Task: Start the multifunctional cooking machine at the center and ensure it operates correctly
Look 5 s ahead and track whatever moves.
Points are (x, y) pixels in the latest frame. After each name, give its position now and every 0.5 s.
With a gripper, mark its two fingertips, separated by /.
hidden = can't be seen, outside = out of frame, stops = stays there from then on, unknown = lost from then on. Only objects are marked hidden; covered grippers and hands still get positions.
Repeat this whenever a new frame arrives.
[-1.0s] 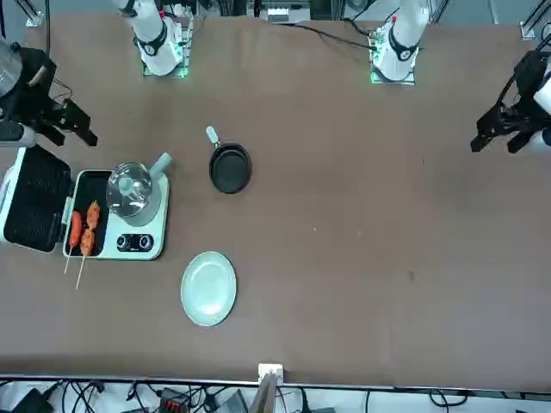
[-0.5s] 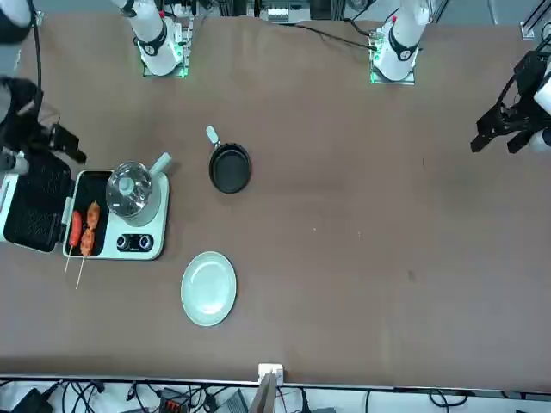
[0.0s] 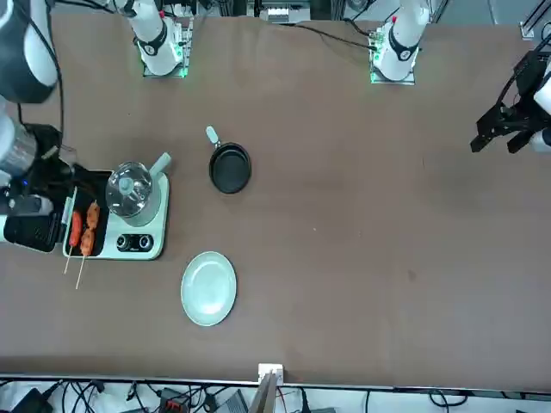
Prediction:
left gripper: (96, 189)/(69, 190) (115, 218)/(89, 216) (130, 226)/(104, 224) (145, 234)/(120, 231) (158, 237)/(133, 234) (155, 240)/(133, 234) (154, 244)/(134, 234) (153, 246)/(135, 236) (152, 247)/(135, 237) stops

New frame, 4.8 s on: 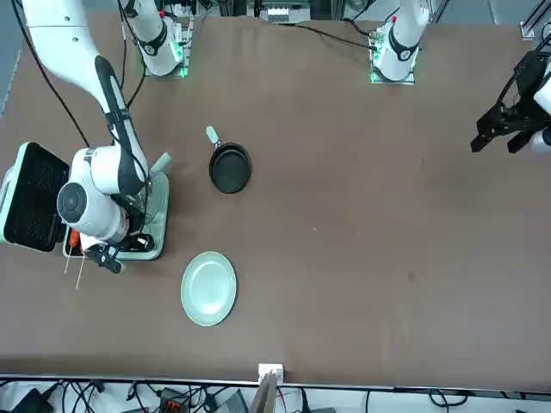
left gripper: (151, 246)/(138, 238) (151, 245)/(139, 239) (151, 243)/(139, 241) (152, 241)/(139, 242) (152, 239)/(140, 243) (152, 237)/(140, 245) (151, 236)/(141, 246) (150, 235)/(141, 246) (151, 228)/(138, 247) (137, 230)/(123, 248) (122, 229)/(104, 246)

